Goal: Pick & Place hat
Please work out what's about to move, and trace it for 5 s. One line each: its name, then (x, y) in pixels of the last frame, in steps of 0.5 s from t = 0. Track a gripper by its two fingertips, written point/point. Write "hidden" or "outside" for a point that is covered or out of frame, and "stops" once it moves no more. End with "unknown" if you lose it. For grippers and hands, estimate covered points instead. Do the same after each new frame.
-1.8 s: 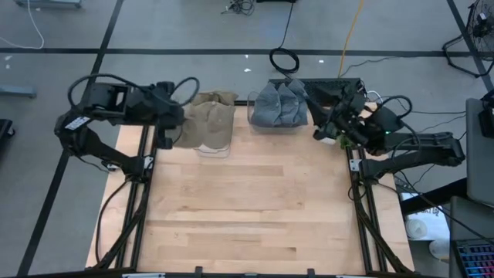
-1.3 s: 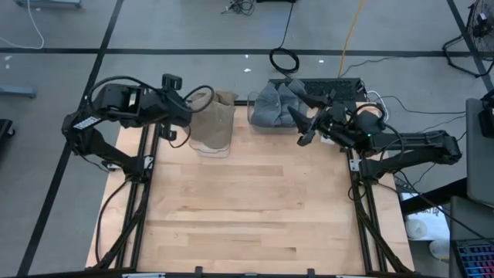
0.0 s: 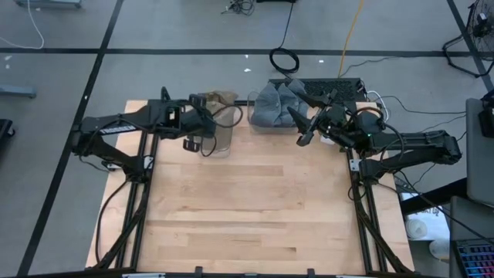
robot's left gripper: (207, 118)/(207, 119) (210, 123)/(210, 124) (211, 123)/(211, 124) (208, 119)/(207, 123) (207, 115)/(208, 124) (204, 114)/(208, 127) (205, 135)/(208, 145) (205, 114)/(211, 125) (207, 105)/(214, 114) stops

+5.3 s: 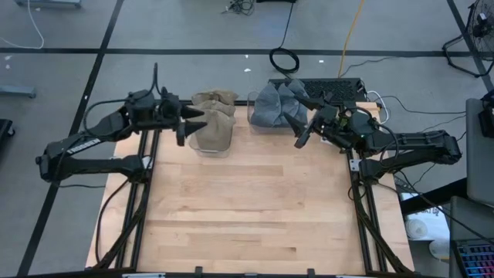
robot's left gripper: (205, 112)/(207, 122) (207, 118)/(202, 131) (204, 111)/(194, 126) (185, 114)/(180, 132) (159, 115)/(157, 135) (163, 126)/(162, 145) (175, 133)/(174, 150) (186, 138)/(184, 155) (190, 136)/(192, 150) stops
robot's right gripper: (283, 112)/(293, 97) (282, 115)/(291, 99) (284, 113)/(292, 98) (295, 121)/(302, 106) (305, 130)/(311, 116) (304, 141)/(308, 128) (303, 150)/(306, 138) (303, 150)/(306, 139) (304, 146)/(311, 137) (305, 151)/(313, 143) (305, 151)/(313, 143)

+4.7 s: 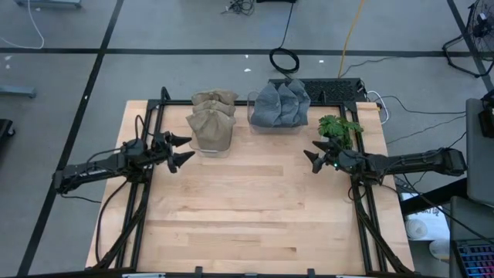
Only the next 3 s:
robot's right gripper: (305, 151)/(313, 143) (305, 151)/(313, 143) (308, 146)/(314, 139) (315, 139)/(319, 133) stops

